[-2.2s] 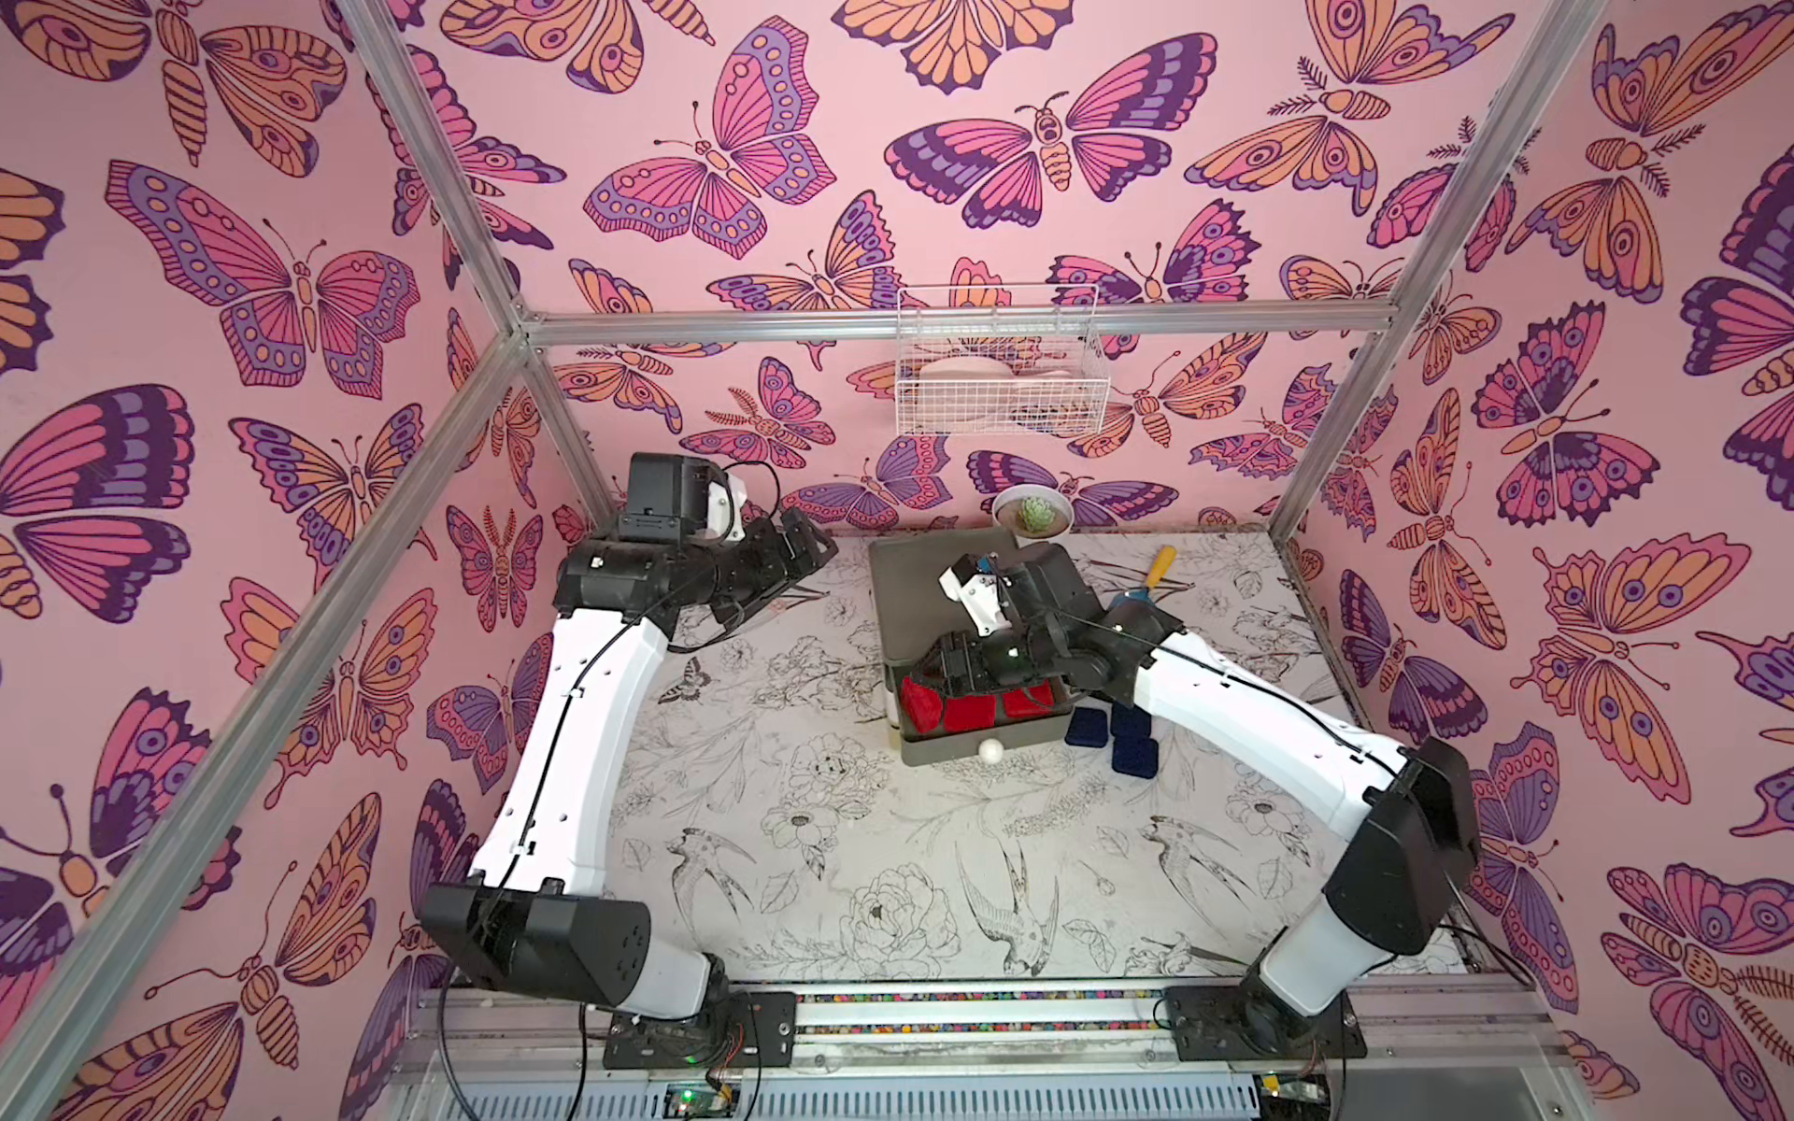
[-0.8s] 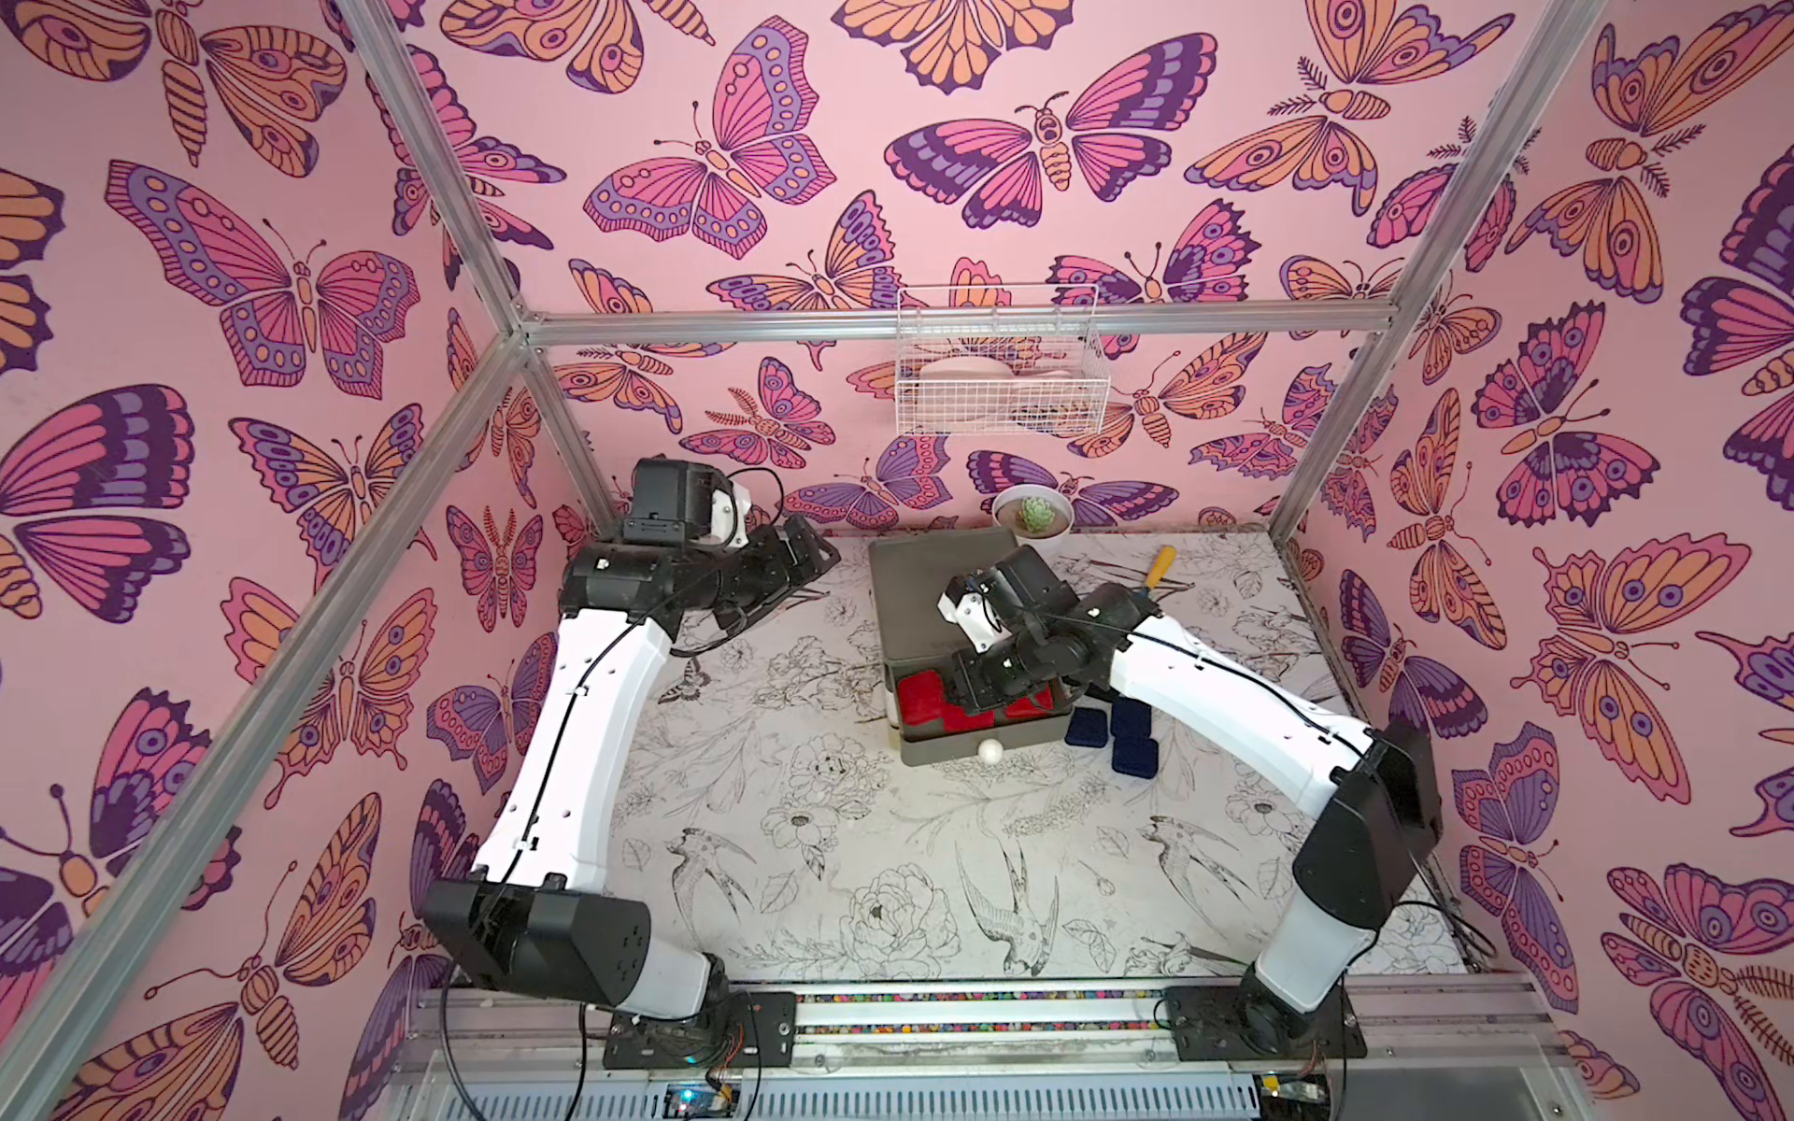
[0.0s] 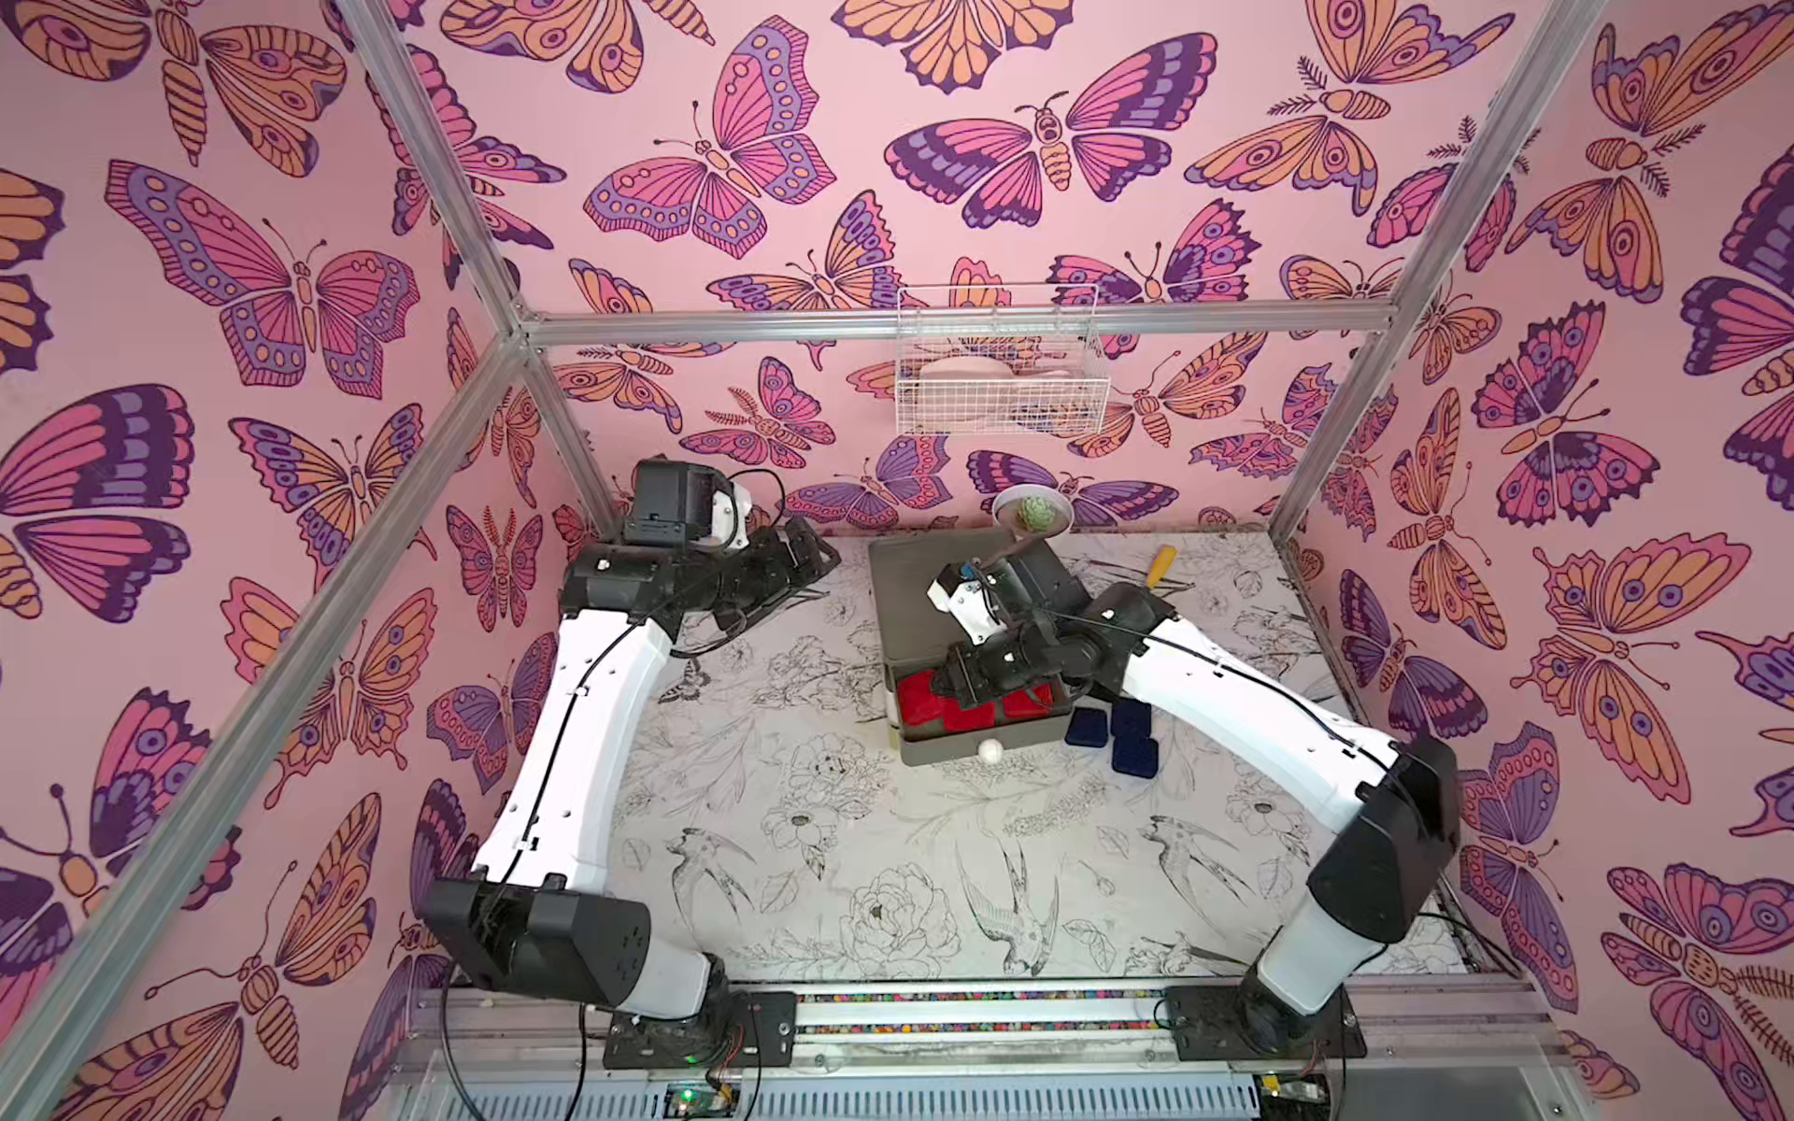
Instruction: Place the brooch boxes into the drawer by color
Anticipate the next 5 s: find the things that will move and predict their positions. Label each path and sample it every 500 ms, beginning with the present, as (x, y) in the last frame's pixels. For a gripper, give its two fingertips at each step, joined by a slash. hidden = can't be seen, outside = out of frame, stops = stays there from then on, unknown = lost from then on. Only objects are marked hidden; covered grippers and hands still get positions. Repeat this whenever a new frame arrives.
grey drawer with white knob: (978, 703) (978, 703) (978, 703) (978, 703) (978, 703) (978, 703) (978, 703) (971, 685) (962, 655) (958, 644) (956, 639)
robot's right gripper: (932, 689)/(934, 688) (928, 691)/(930, 690) (935, 675)/(941, 673) (944, 704)/(946, 703) (936, 693)/(938, 692) (1001, 740)/(1025, 729) (997, 772)/(1022, 765) (977, 749)/(988, 746) (967, 719)/(976, 715) (958, 703)/(967, 700) (941, 702)/(953, 699)

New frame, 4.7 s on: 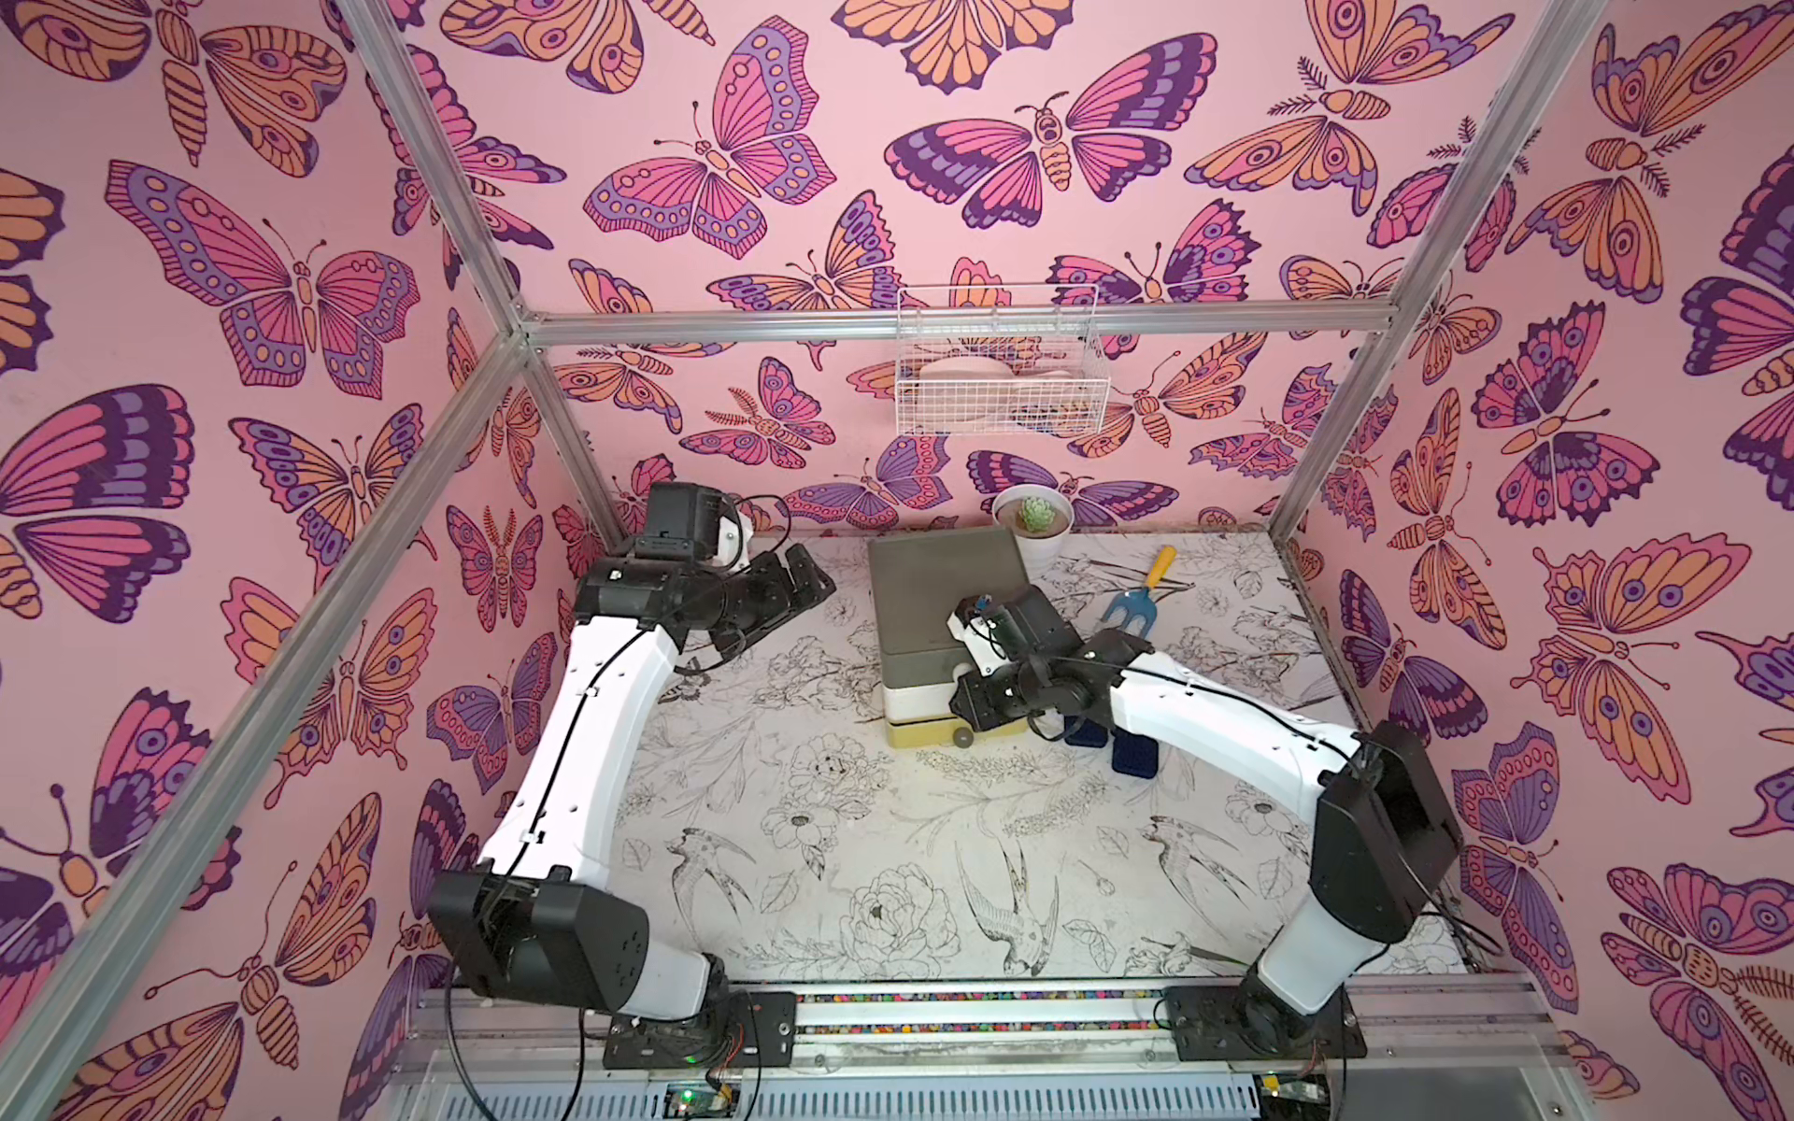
white drawer with yellow knob: (956, 675) (956, 675) (956, 675) (956, 675) (956, 675) (956, 675) (956, 675) (951, 673) (966, 703) (978, 726) (979, 730)
robot's left gripper: (773, 625)/(833, 587) (769, 628)/(829, 589) (770, 631)/(830, 592) (770, 632)/(830, 593) (777, 625)/(836, 586) (771, 641)/(829, 602) (766, 659)/(824, 620) (761, 661)/(820, 624) (759, 670)/(818, 633) stops
robot's right gripper: (951, 706)/(961, 703) (940, 703)/(961, 697) (1003, 717)/(1032, 719) (1017, 676)/(1019, 706) (1015, 684)/(1017, 712) (973, 736)/(983, 759) (953, 696)/(958, 716) (946, 699)/(949, 710) (973, 740)/(974, 755) (999, 773)/(1002, 790) (985, 761)/(994, 813)

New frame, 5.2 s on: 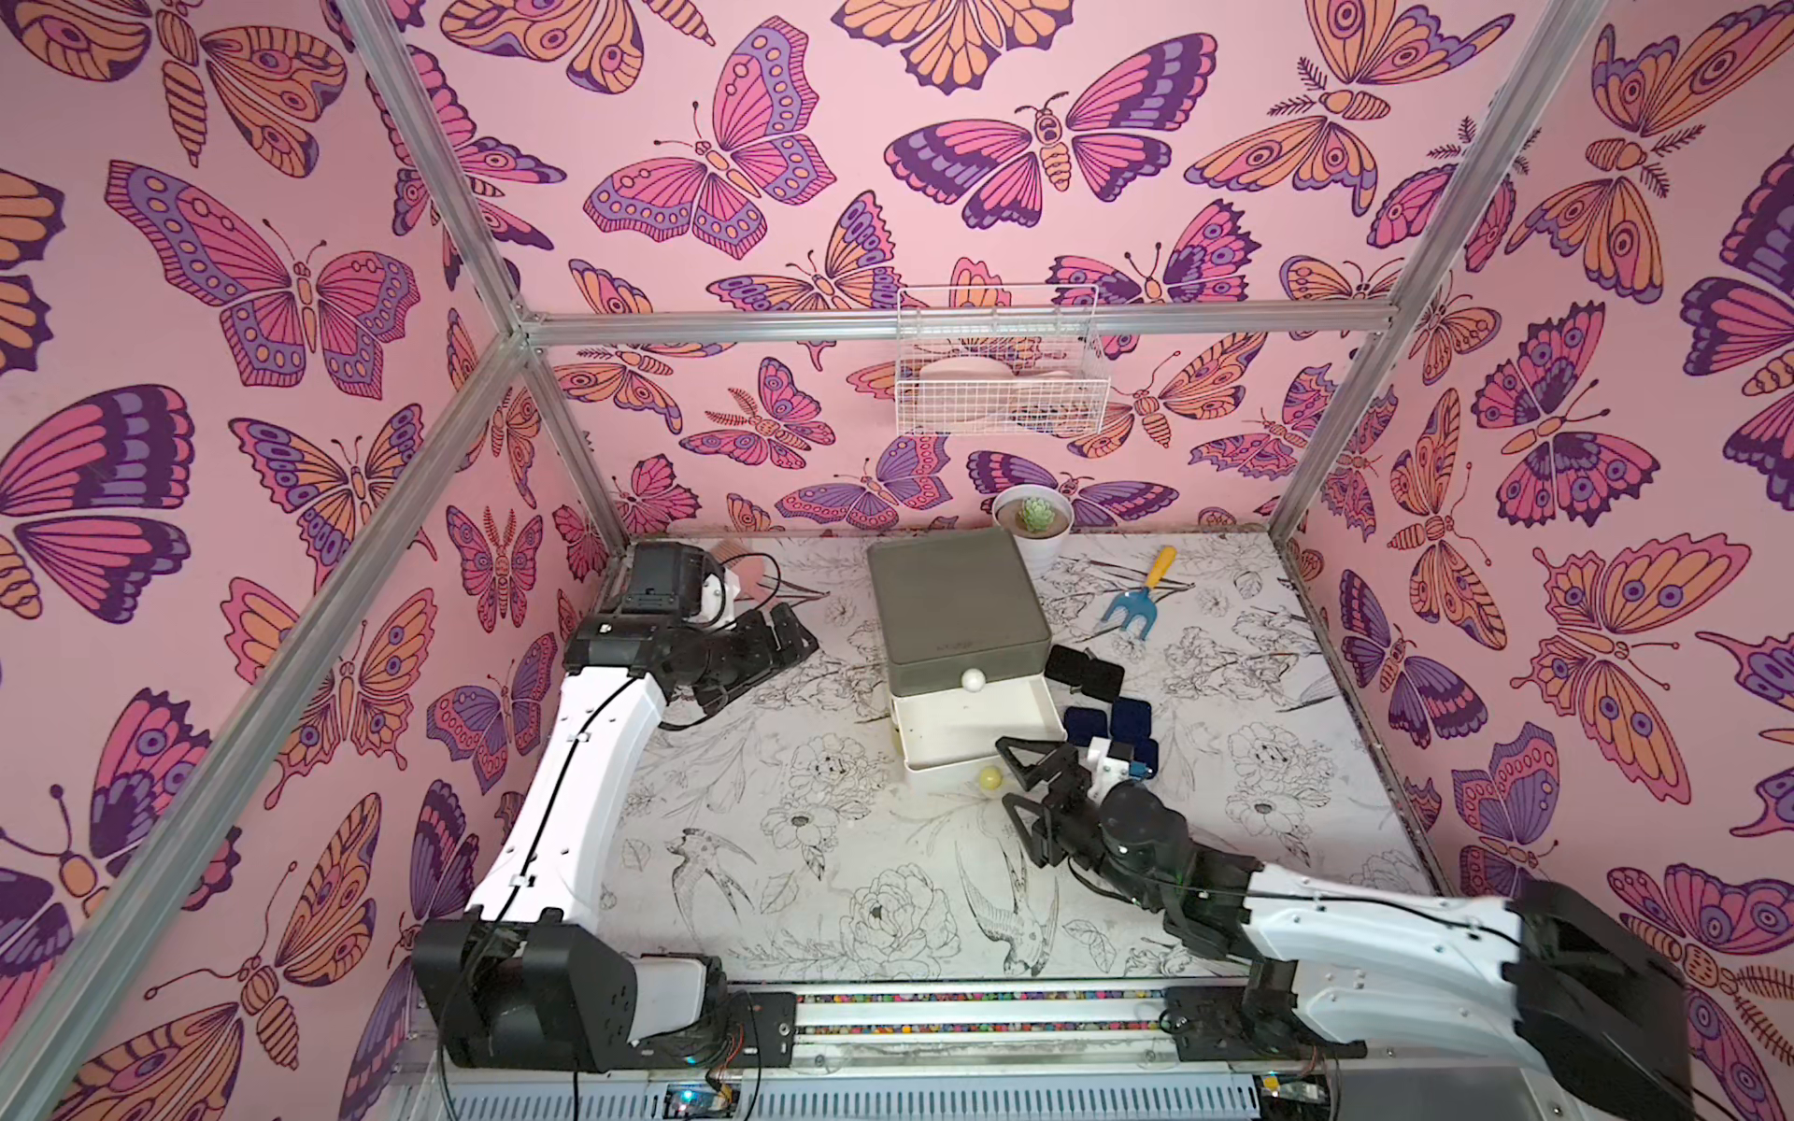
navy blue brooch box: (1132, 720) (1132, 720) (1132, 720) (1132, 720) (1132, 720) (1132, 720) (1134, 716) (1134, 691) (1094, 643) (993, 696) (940, 716)
robot's right gripper: (999, 743)/(1005, 798) (1130, 720)/(1171, 774) (1123, 675)/(1186, 711) (1116, 702)/(1178, 719) (1107, 697)/(1160, 711) (1108, 703)/(1156, 714) (1112, 713)/(1152, 722) (1122, 678)/(1158, 685) (1072, 635)/(1109, 634) (971, 709)/(1001, 693) (917, 710)/(948, 695)

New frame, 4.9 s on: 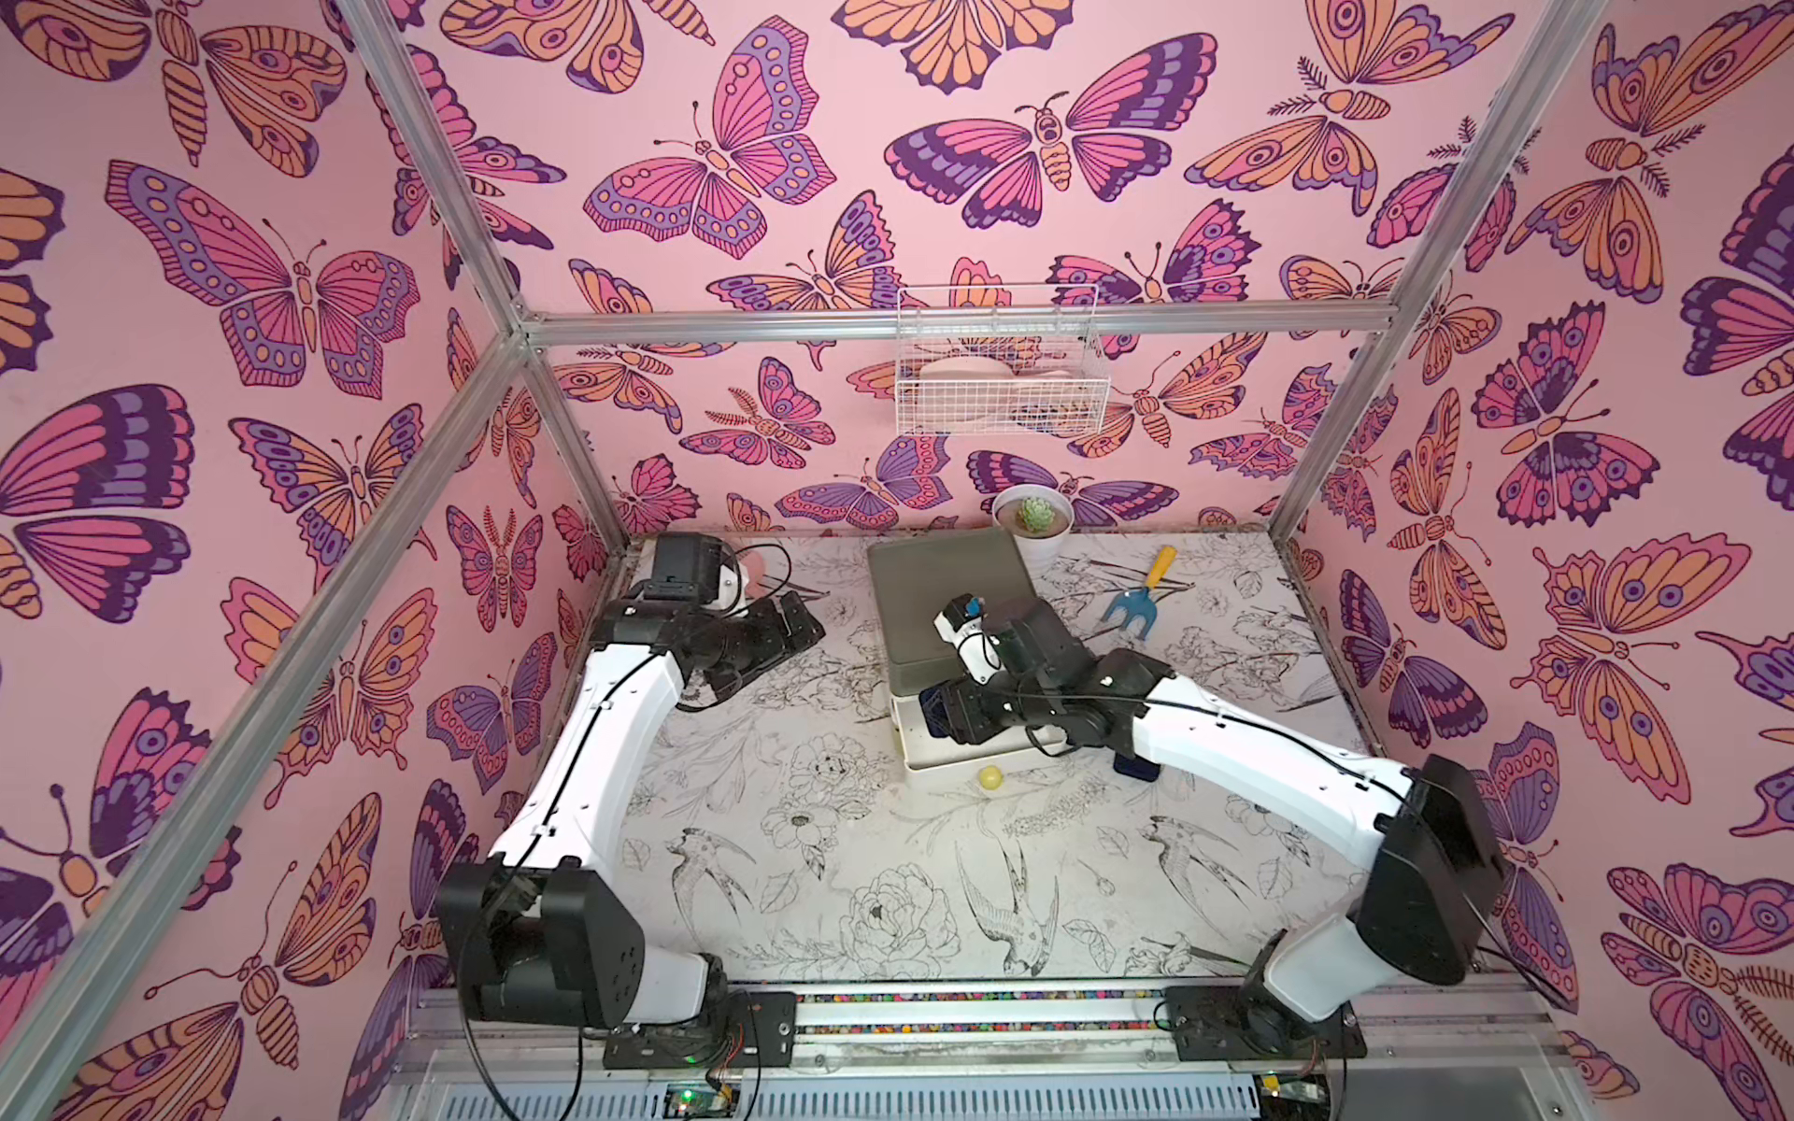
navy blue brooch box: (942, 712) (933, 734) (933, 737) (940, 741) stops
navy blue brooch box: (1138, 757) (1138, 757) (1138, 757) (1138, 757) (1138, 757) (1139, 757) (1140, 757) (1141, 757) (1131, 689) (1047, 691) (1017, 713)
robot's right gripper: (927, 712)/(958, 696) (915, 739)/(948, 724) (903, 735)/(941, 718) (902, 722)/(949, 702) (1036, 659)/(1098, 656) (1137, 713)/(1201, 731) (1109, 756)/(1172, 771) (1117, 757)/(1163, 769) (1127, 694)/(1169, 703) (1028, 693)/(1064, 686) (1003, 724)/(1040, 717)

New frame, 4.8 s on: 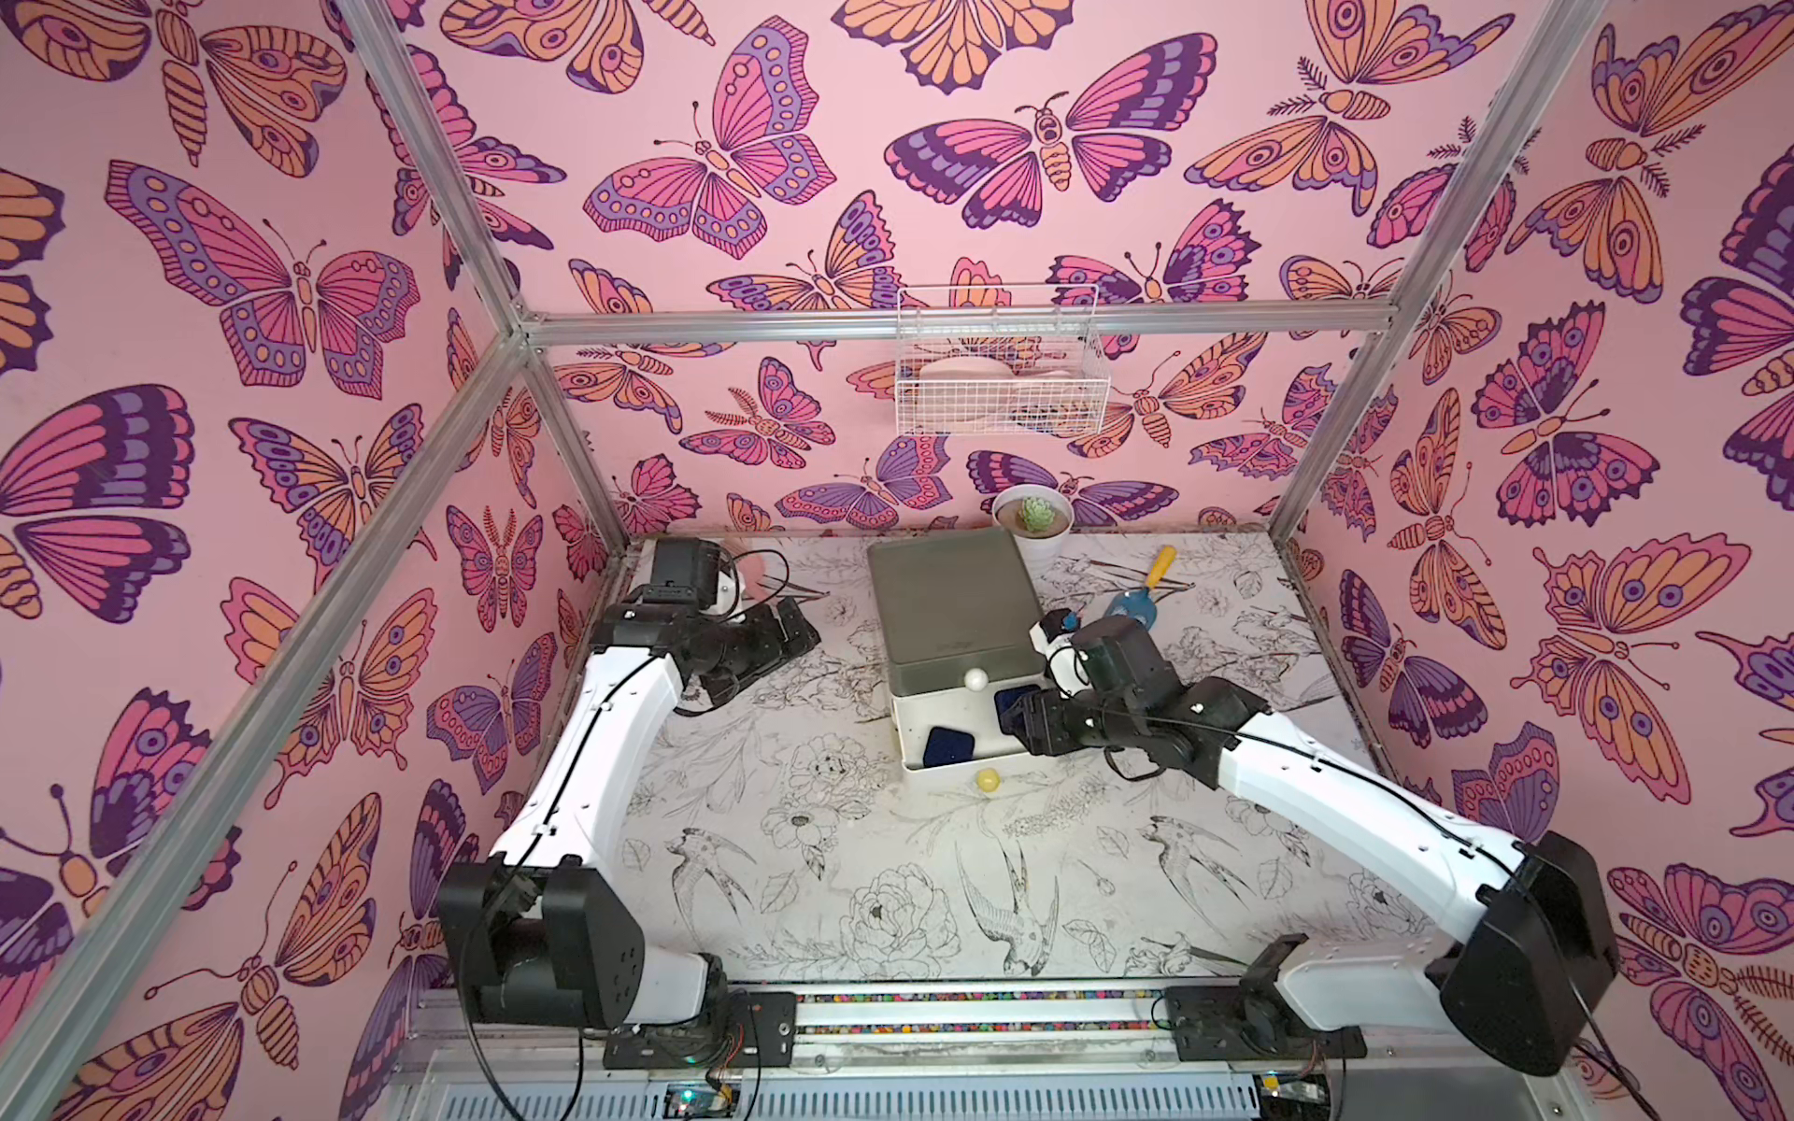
robot's right gripper: (1006, 721)/(1042, 712) (1002, 721)/(1042, 714) (1003, 710)/(1054, 701) (1098, 673)/(1161, 686) (1070, 734)/(1130, 744) (1062, 726)/(1113, 734) (1077, 720)/(1117, 728) (1100, 658)/(1139, 667) (1076, 670)/(1127, 679) (1052, 727)/(1107, 733) (1045, 723)/(1096, 724)

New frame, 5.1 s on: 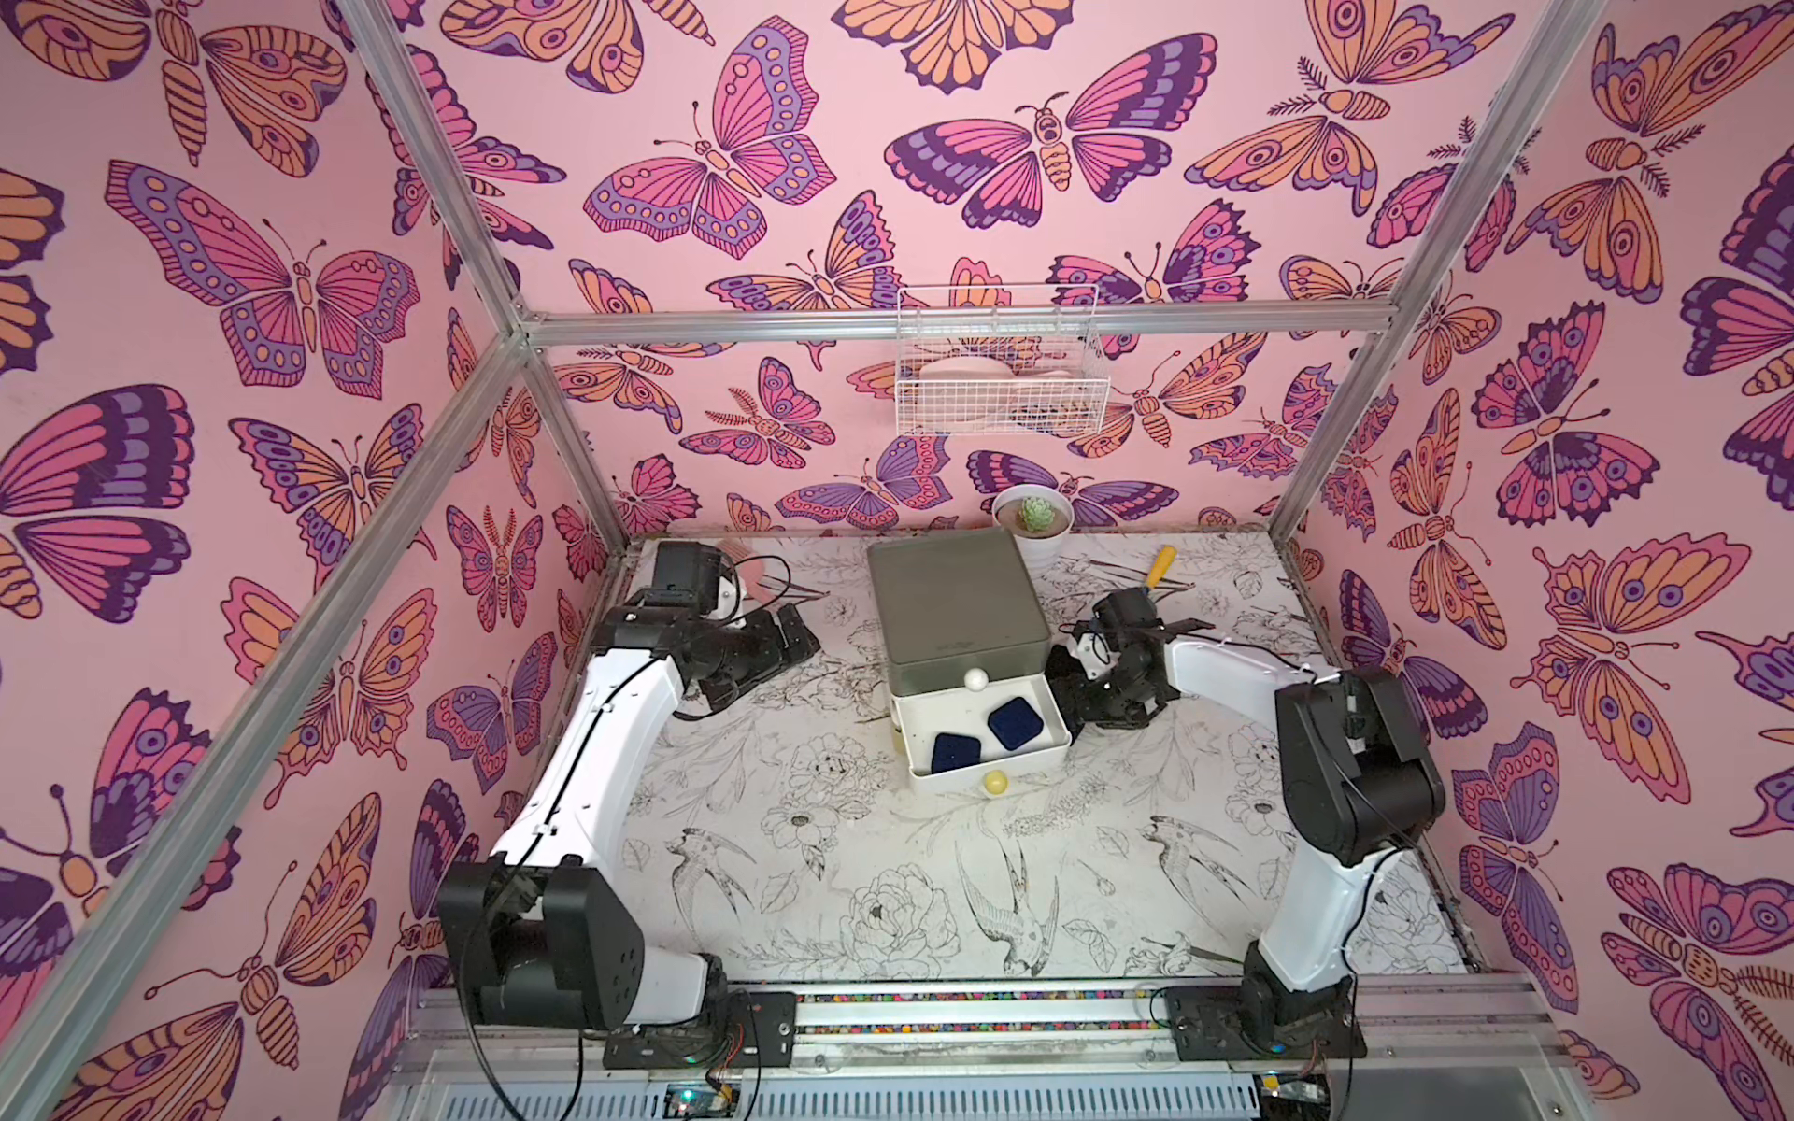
navy blue brooch box: (1068, 717) (1071, 720) (1076, 723) (1080, 723) (1082, 721) (1084, 716) (1089, 656) (1002, 691) (975, 712) (965, 717) (966, 725)
robot's right gripper: (1045, 723)/(1094, 723) (1045, 718)/(1081, 718) (1067, 714)/(1096, 716) (1064, 711)/(1113, 714) (1054, 721)/(1103, 722) (1064, 724)/(1101, 723) (1085, 647)/(1124, 647) (988, 714)/(1020, 698) (956, 745)/(988, 730) (945, 719)/(980, 707) (946, 712)/(992, 699)

